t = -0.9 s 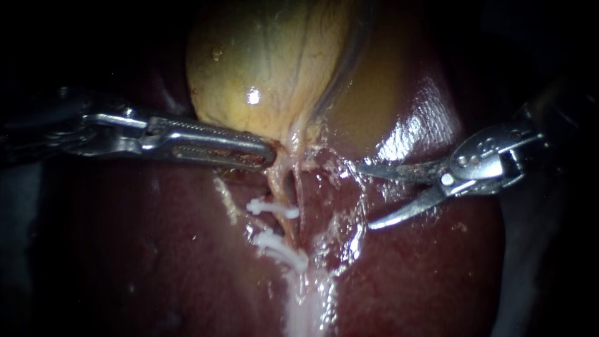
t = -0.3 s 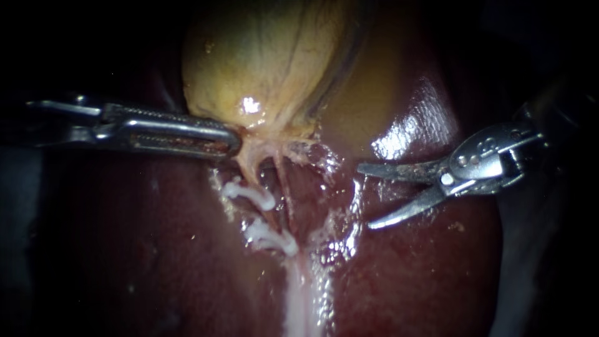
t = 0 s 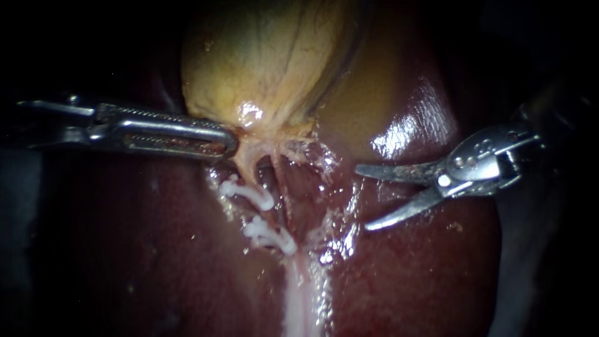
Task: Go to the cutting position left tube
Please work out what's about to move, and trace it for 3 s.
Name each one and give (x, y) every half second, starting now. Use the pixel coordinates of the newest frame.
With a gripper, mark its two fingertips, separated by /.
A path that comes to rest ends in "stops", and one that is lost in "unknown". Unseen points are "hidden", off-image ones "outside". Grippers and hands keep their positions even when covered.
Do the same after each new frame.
left gripper: (238, 141)/(234, 149) (241, 142)/(237, 150) (243, 143)/(240, 151) (246, 144)/(242, 152) (248, 145)/(245, 153) (252, 145)/(248, 152) (254, 145)/(250, 152)
right gripper: (356, 169)/(365, 227) (312, 186)/(317, 242) (276, 199)/(274, 252) (264, 202)/(260, 251) (243, 206)/(238, 249) (232, 208)/(228, 245) (223, 210)/(224, 252)

